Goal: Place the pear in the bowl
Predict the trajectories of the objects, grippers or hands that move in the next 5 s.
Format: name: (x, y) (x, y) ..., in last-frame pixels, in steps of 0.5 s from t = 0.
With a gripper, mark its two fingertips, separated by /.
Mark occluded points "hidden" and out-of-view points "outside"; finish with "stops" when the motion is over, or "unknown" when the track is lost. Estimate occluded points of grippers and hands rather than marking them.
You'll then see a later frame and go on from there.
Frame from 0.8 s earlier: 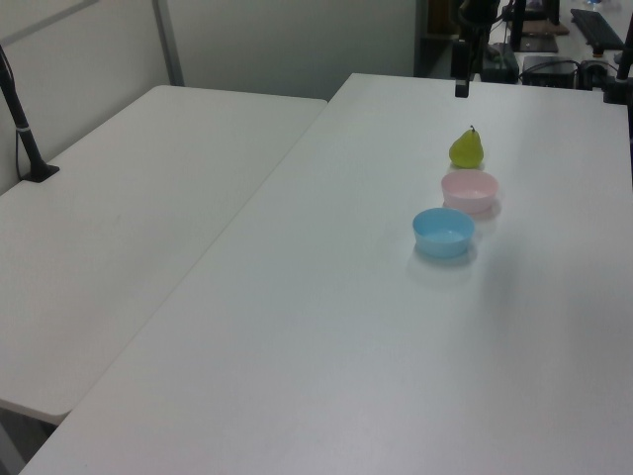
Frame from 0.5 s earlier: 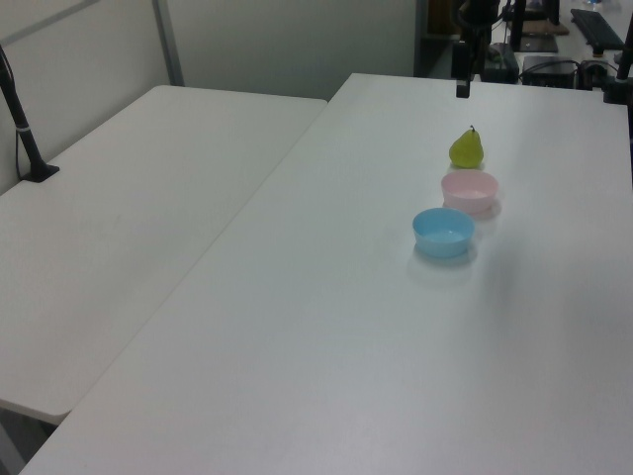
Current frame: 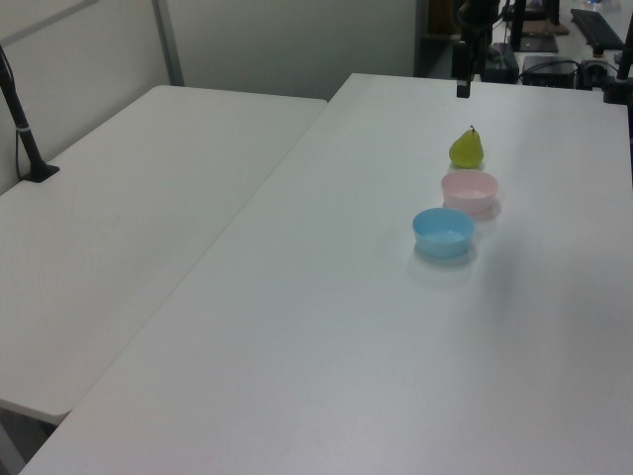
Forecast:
green pear: (467, 149) (467, 149) (467, 149) (467, 149) (467, 149) (467, 148) (476, 138) (478, 141) (470, 159) (471, 172) (468, 181)
gripper: (478, 75)/(463, 97) (474, 70)/(460, 91) (474, 81)/(462, 100) (470, 111)/(460, 129) (470, 128)/(461, 147) (470, 141)/(465, 154) (477, 129)/(472, 143) (487, 131)/(482, 145) (471, 150)/(465, 166) (474, 162)/(468, 178) (470, 166)/(465, 183)

